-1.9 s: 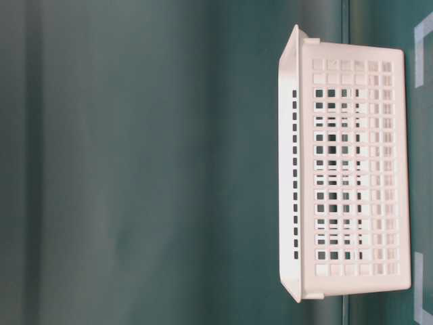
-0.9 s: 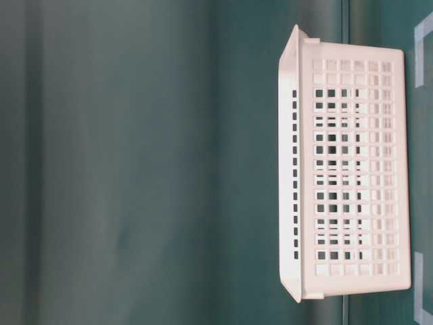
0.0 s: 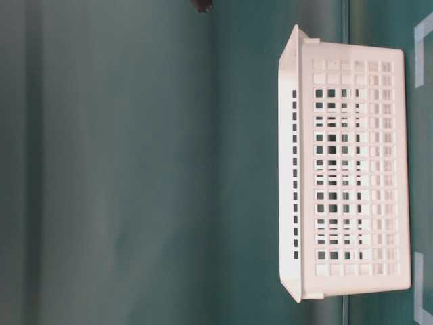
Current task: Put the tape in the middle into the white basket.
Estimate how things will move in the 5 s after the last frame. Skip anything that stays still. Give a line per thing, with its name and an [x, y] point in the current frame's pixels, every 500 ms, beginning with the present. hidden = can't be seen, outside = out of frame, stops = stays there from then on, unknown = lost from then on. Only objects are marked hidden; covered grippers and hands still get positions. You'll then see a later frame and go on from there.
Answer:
robot's right gripper: outside outside [245, 32] [296, 54] [339, 70] [377, 91] [407, 112] outside outside outside outside

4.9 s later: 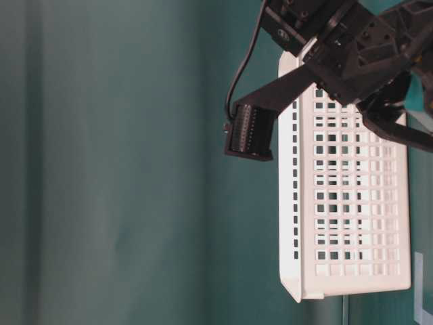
teal tape roll: hidden hidden hidden hidden hidden hidden hidden [367, 207] [348, 211] [315, 198] [280, 179]
robot's right gripper: outside outside outside outside outside outside outside [352, 190] [321, 200] [264, 191] [249, 172]

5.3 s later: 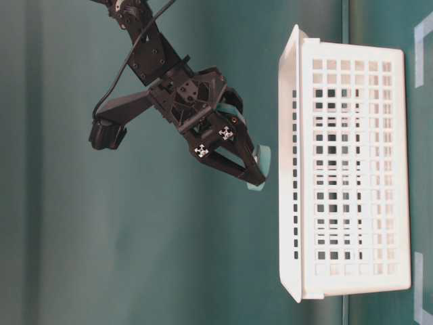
teal tape roll: [259, 168] [258, 164] [265, 163] [371, 162] [383, 162] stops
robot's right gripper: [244, 161] [244, 158] [244, 158] [244, 158] [242, 181] [267, 192] [271, 174] [269, 150] [262, 124] [253, 82] [241, 29]

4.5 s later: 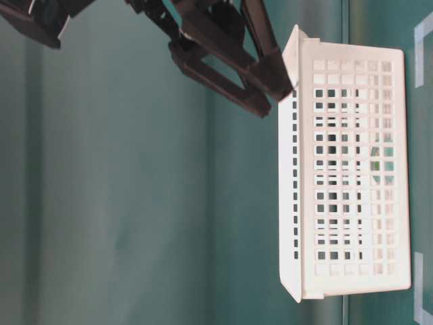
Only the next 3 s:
robot's right gripper: [251, 79] [242, 25] outside outside outside outside outside

